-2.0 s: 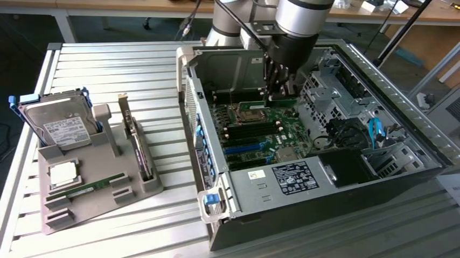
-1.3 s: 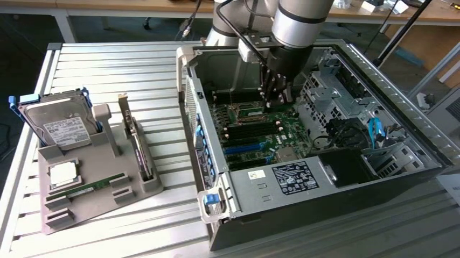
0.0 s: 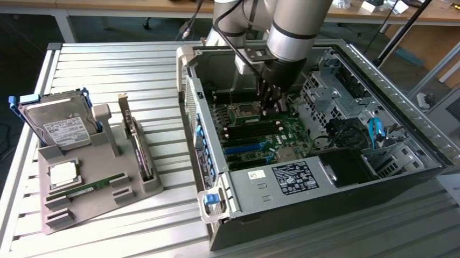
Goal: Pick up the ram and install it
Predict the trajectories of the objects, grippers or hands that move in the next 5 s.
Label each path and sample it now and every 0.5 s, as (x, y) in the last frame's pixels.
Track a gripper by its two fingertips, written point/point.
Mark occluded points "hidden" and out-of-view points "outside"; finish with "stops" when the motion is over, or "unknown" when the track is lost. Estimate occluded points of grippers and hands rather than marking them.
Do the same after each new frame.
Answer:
green RAM stick: (260, 118) (258, 121) (257, 124) (256, 126) (255, 127) stops
gripper: (265, 115)/(265, 115) (263, 118)/(264, 119) (261, 120)/(262, 121) (259, 123)/(259, 124) stops

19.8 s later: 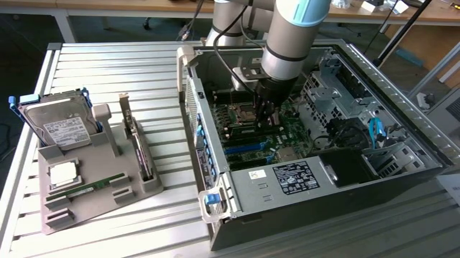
gripper: (261, 126)/(261, 127) (261, 127)/(261, 128) (261, 127)/(261, 128) (260, 125)/(262, 129) (261, 122)/(263, 126) (262, 120)/(264, 123) (264, 118)/(264, 118) (265, 117)/(265, 117) (266, 117)/(266, 117) (269, 116)/(269, 116) (274, 116)/(274, 116)

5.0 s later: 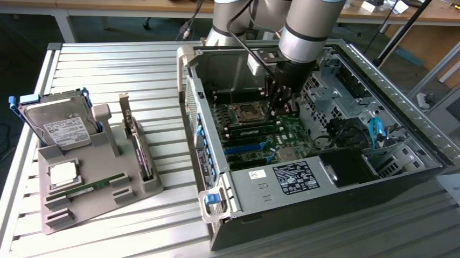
gripper: (274, 116)/(274, 116) (280, 115)/(280, 115) (284, 114)/(284, 114) (284, 115)/(284, 115) (282, 118)/(282, 118) (282, 120)/(282, 120) stops

